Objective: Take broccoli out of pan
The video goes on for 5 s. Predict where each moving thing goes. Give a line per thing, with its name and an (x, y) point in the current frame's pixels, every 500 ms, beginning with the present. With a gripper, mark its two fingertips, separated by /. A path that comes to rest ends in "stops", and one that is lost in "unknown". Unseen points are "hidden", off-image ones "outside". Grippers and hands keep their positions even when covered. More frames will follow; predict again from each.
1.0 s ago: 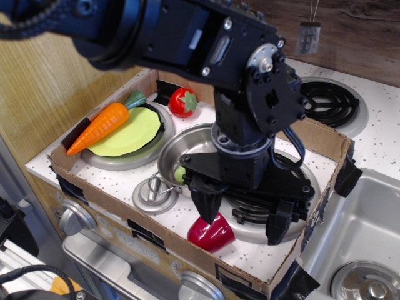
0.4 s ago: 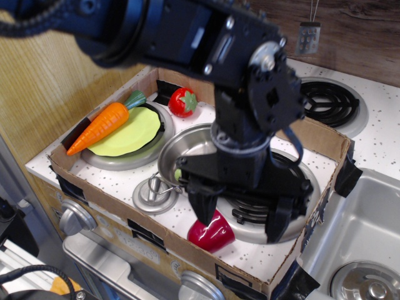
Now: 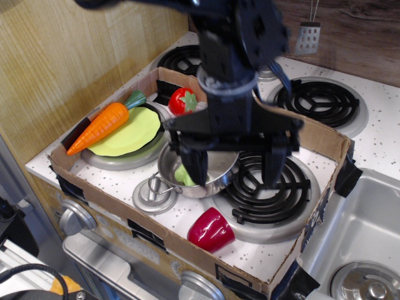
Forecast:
green toy broccoli: (191, 172) (191, 172) (191, 172) (191, 172) (191, 172) (194, 172) (196, 168) (197, 161) (198, 153) (169, 158) (140, 162)
silver metal pan: (199, 161) (199, 161) (199, 161) (199, 161) (199, 161) (199, 161) (200, 162) (200, 167) (201, 172) stops
black robot gripper: (199, 184)/(270, 187) (191, 169)/(253, 165) (182, 154)/(236, 143) (172, 167)/(225, 155) (171, 174)/(220, 163) (173, 178)/(220, 165) (178, 178)/(222, 166) (180, 168)/(219, 158) (182, 157)/(216, 151) (154, 161)/(187, 155) (126, 164)/(159, 160)

